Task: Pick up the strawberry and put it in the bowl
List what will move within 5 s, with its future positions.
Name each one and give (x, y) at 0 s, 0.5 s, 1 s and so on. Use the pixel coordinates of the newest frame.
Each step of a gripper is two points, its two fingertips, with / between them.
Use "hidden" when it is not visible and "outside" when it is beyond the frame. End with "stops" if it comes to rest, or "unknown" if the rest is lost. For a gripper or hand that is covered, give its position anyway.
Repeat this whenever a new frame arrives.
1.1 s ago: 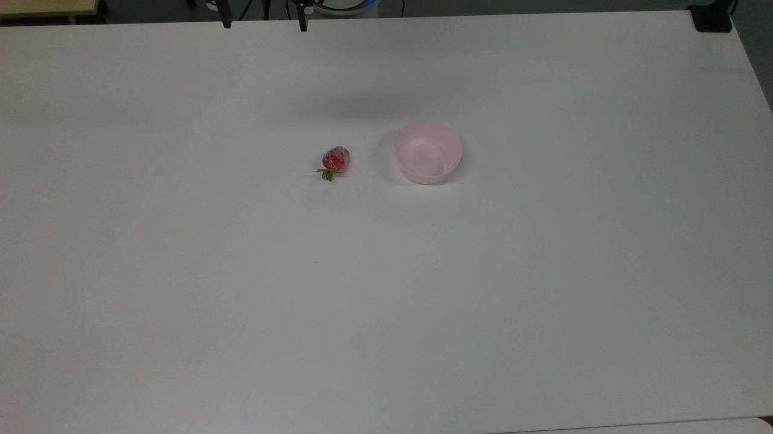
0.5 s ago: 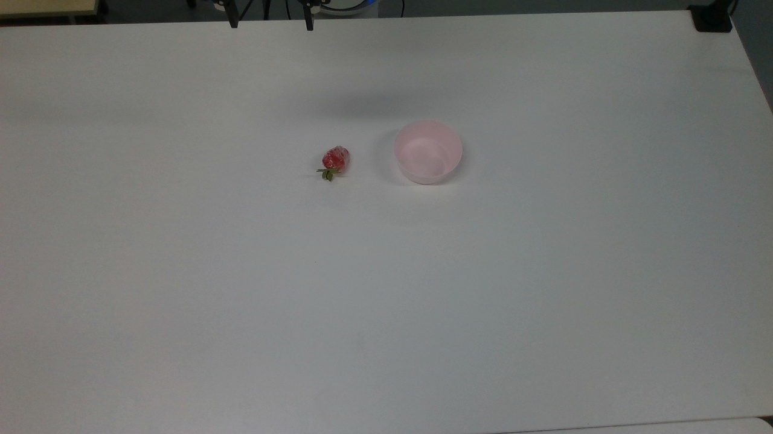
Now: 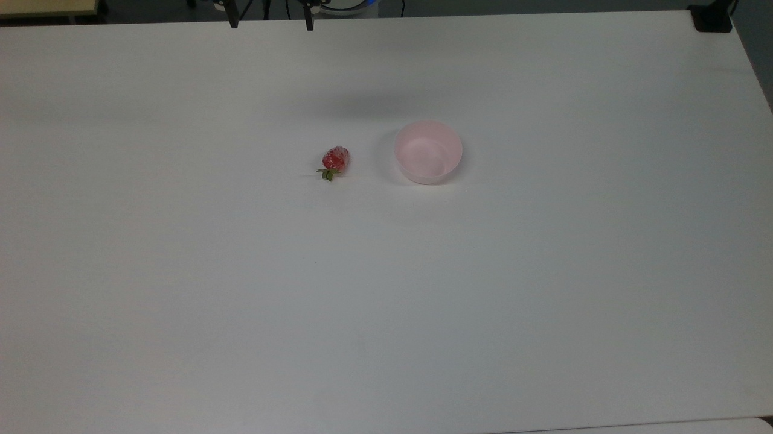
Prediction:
red strawberry: (335, 162) (335, 162) (335, 162) (335, 162) (335, 162) (335, 162) (336, 165) (344, 149) (398, 125) (424, 128) (421, 142)
gripper: (241, 25)/(307, 30) (225, 25)/(292, 23) (225, 67)/(284, 64) (260, 108)/(309, 107) (289, 141)/(338, 145) (306, 160)/(353, 165) (329, 172)/(351, 174) (335, 160)/(356, 162) (384, 130)/(407, 130) (424, 136)/(446, 137) (416, 150)/(445, 153)

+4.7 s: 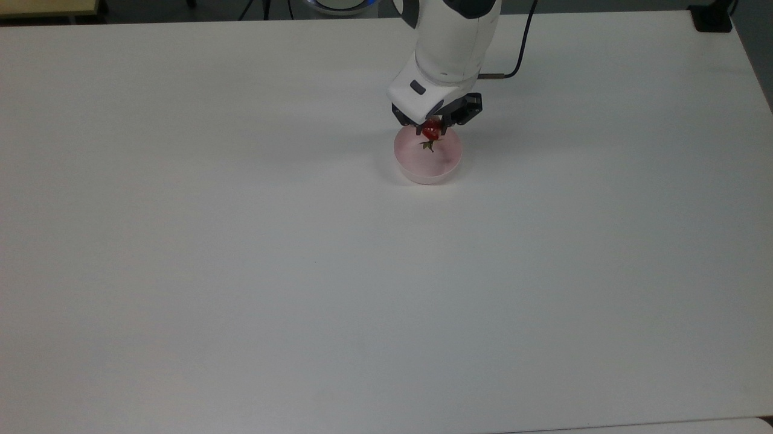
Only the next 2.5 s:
red strawberry: (430, 131) (416, 147) (410, 153) stops
gripper: (422, 141)/(444, 141) (409, 148)/(451, 153) (391, 134)/(445, 142) (341, 59)/(401, 74) (282, 7)/(342, 26) (218, 5)/(283, 20)

